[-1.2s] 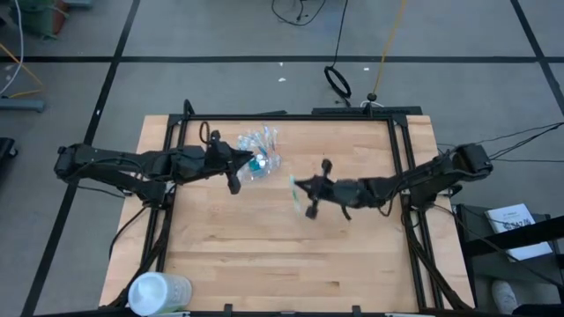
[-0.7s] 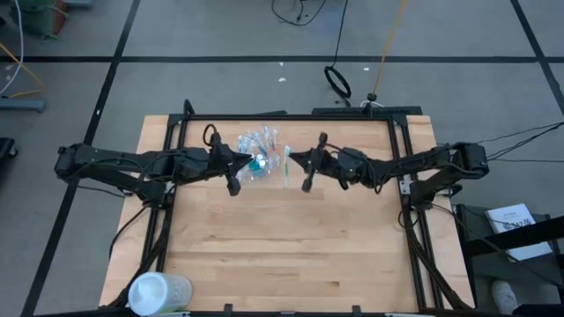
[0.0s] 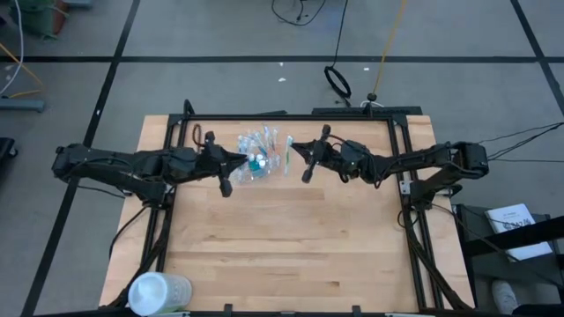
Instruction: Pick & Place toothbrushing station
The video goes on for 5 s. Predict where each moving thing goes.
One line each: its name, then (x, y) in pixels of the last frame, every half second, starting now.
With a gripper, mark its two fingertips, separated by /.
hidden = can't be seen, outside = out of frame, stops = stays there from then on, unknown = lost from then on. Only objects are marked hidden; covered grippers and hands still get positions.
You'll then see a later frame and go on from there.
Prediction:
green and white toothbrush: (287, 155) (277, 149) (271, 146) stops
robot's left gripper: (249, 156)/(250, 158) (242, 151)/(244, 153) (241, 151)/(242, 154) (239, 159)/(240, 161) (235, 162)/(236, 164) (208, 150)/(209, 153) (210, 161)/(211, 163) (206, 165)/(206, 168) (214, 172)/(215, 175) (217, 175)/(217, 177) (220, 178)/(220, 180)
robot's right gripper: (291, 144)/(291, 144) (276, 135)/(276, 135) (274, 137)/(274, 137) (274, 148)/(274, 147) (289, 151)/(291, 144) (325, 169)/(326, 163) (358, 185)/(357, 179) (374, 189)/(372, 183) (367, 194)/(365, 189) (357, 205)/(355, 200) (357, 204)/(355, 198)

